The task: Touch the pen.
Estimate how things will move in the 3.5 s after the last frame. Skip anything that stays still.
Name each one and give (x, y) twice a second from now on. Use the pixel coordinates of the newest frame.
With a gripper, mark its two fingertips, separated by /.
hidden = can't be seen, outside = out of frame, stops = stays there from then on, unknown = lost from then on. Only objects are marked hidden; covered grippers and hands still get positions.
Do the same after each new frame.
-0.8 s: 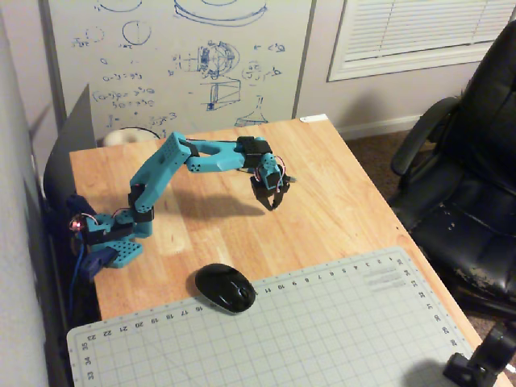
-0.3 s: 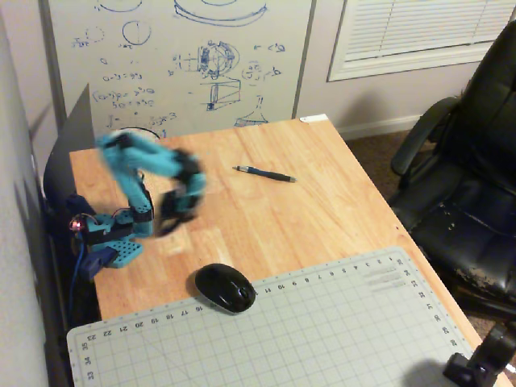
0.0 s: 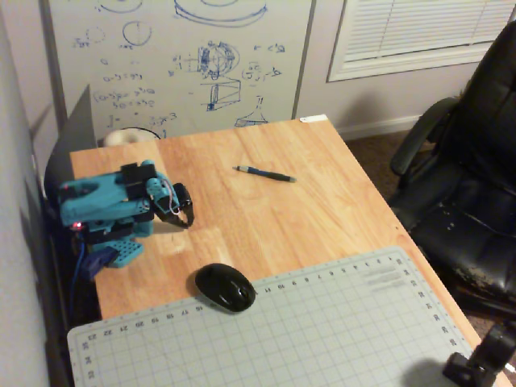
black and blue pen: (264, 173) (264, 173) (264, 173) (264, 173) (266, 174) (273, 173) (277, 172) (279, 174)
black robot gripper: (188, 227)/(192, 226) (194, 223)/(198, 220) (225, 203)/(229, 200) (257, 183)/(261, 181) (268, 178)/(273, 173) (273, 175)/(278, 171) (275, 173)/(279, 169) (279, 178)/(283, 174)

